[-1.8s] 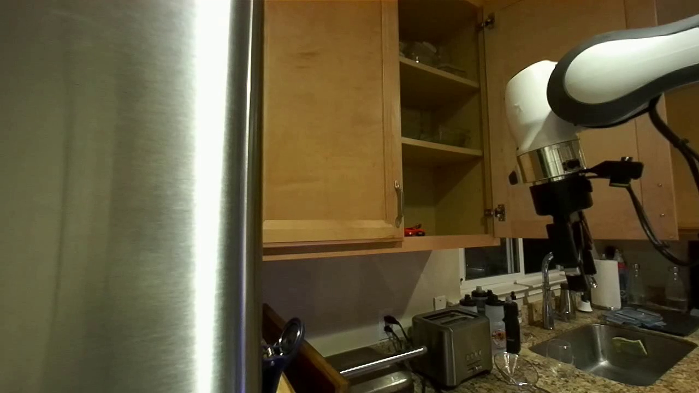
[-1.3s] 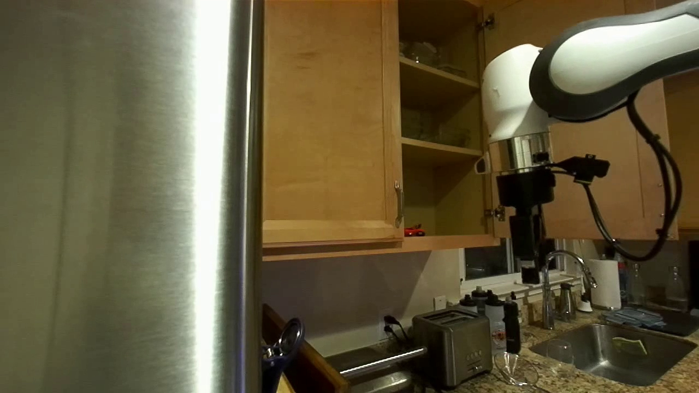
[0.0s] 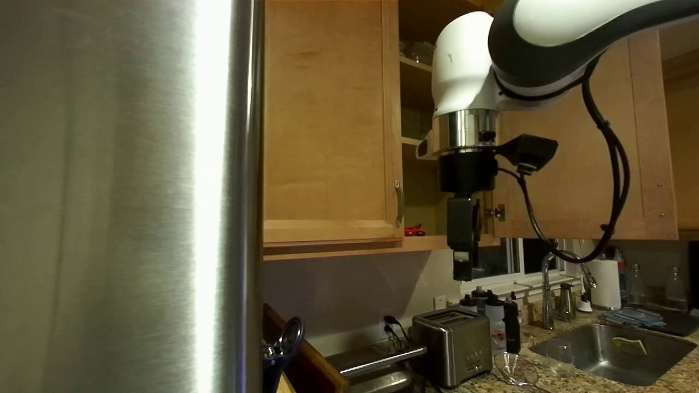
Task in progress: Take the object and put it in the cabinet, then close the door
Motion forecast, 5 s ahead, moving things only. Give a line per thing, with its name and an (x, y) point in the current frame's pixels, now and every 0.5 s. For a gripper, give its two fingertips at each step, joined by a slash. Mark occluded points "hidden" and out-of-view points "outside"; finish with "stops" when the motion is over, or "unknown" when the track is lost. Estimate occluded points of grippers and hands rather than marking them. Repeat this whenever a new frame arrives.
dark blue clip: (280, 356) (280, 356) (280, 356) (280, 356) (280, 356) (280, 357) (280, 360) (282, 364) (304, 346) (343, 306) (376, 262)
gripper: (469, 266)/(461, 279) (446, 294)/(413, 287) (383, 318)/(328, 296) (375, 322)/(317, 297) (349, 318)/(284, 275) (339, 363)/(273, 331) (307, 368)/(269, 347) (286, 359)/(280, 355) (301, 350)/(296, 346) (364, 297)/(359, 294) (390, 253)/(387, 250)

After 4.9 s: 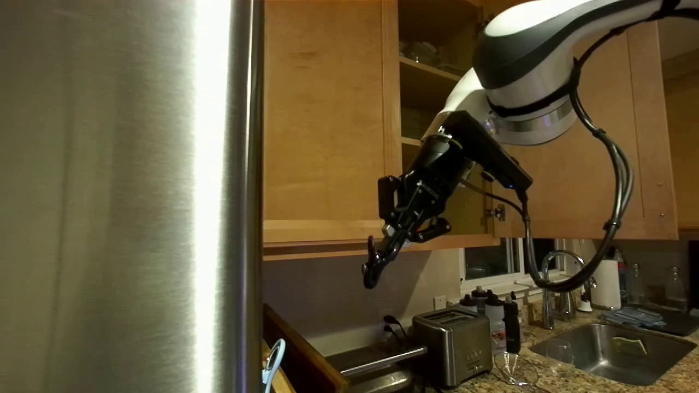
dark blue clip: (375, 263) (382, 253) (390, 244) (419, 233) (444, 222) (451, 215) (444, 215) (432, 223) (429, 226) (426, 229) (424, 230)
gripper: (386, 258)/(382, 256) (399, 238)/(396, 236) (400, 240)/(397, 238) (429, 230)/(426, 228) (456, 217)/(453, 216) (460, 214)/(457, 213) (452, 211)/(449, 210) (434, 223)/(432, 222) (435, 223)/(433, 223) (433, 225)/(429, 223) (439, 228)/(422, 220)

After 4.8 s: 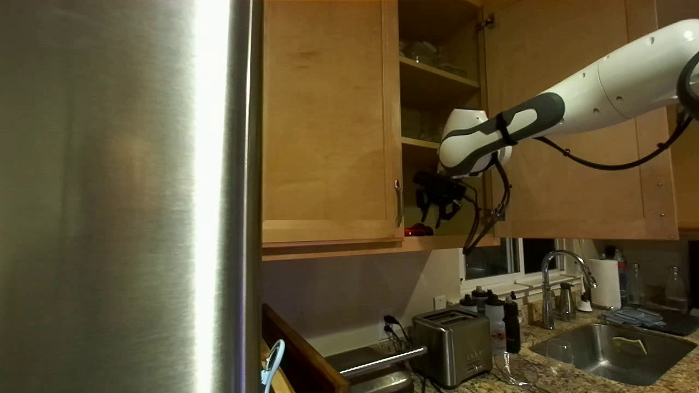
gripper: (436, 227)/(425, 222) (443, 224)/(419, 213) (467, 233)/(432, 224) (483, 270)/(435, 261) (469, 304)/(413, 292) (468, 306)/(412, 294) (448, 334)/(383, 314) (424, 375)/(353, 341) (408, 372)/(339, 335) (405, 375)/(335, 337) (391, 366)/(318, 327)

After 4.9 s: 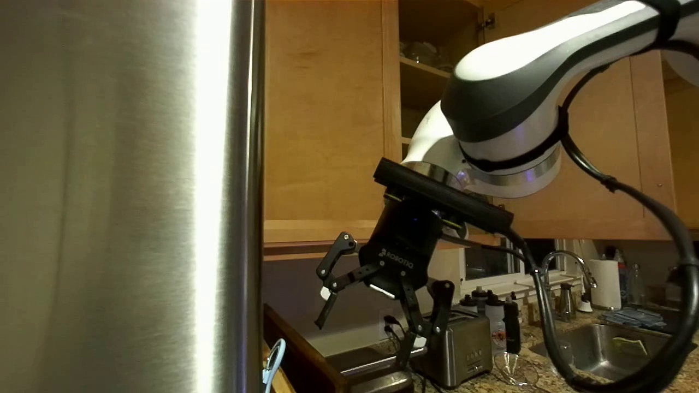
light blue clip: (269, 370) (269, 370) (269, 370) (269, 376) (272, 386) (283, 380) (331, 336) (377, 300) (381, 298) (397, 281) (425, 260)
gripper: (394, 367)/(321, 328) (358, 376)/(282, 337) (320, 379)/(253, 344) (290, 386)/(259, 370) (279, 386)/(273, 383) (284, 383)/(277, 380) (345, 326)/(340, 324) (390, 293)/(386, 291) (393, 293)/(389, 291) (400, 282)/(397, 280) (437, 254)/(435, 253)

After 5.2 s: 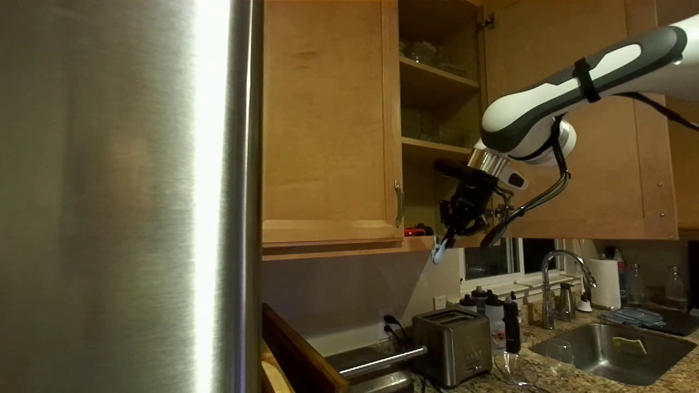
light blue clip: (439, 251) (447, 240) (454, 229) (451, 221) (444, 225) (443, 227) (447, 229) stops
gripper: (448, 247)/(446, 245) (450, 244)/(448, 243) (463, 227)/(462, 226) (459, 217)/(458, 216) (451, 223)/(450, 222) (449, 221)/(449, 220) (449, 223)/(446, 219) (452, 225)/(444, 215) (468, 219)/(455, 208) (499, 237)/(477, 226) (520, 264)/(486, 254)

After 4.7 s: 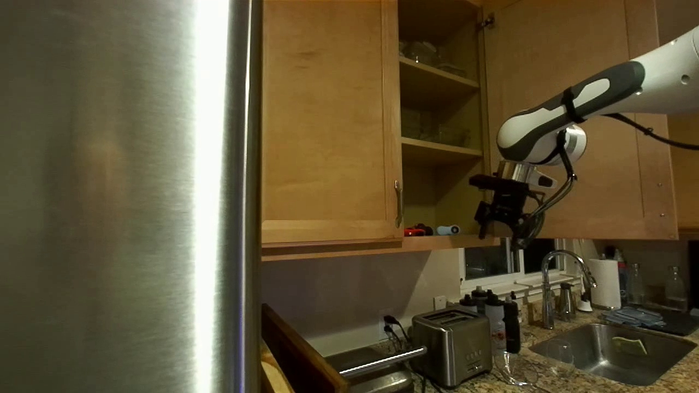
gripper: (512, 251)/(483, 239) (521, 271)/(485, 261) (520, 271)/(483, 262) (539, 278)/(502, 276) (562, 282)/(532, 287) (561, 281)/(534, 288) (569, 278)/(544, 288) (581, 279)/(557, 292) (582, 279)/(559, 293) (601, 278)/(578, 293) (647, 286)/(621, 298)

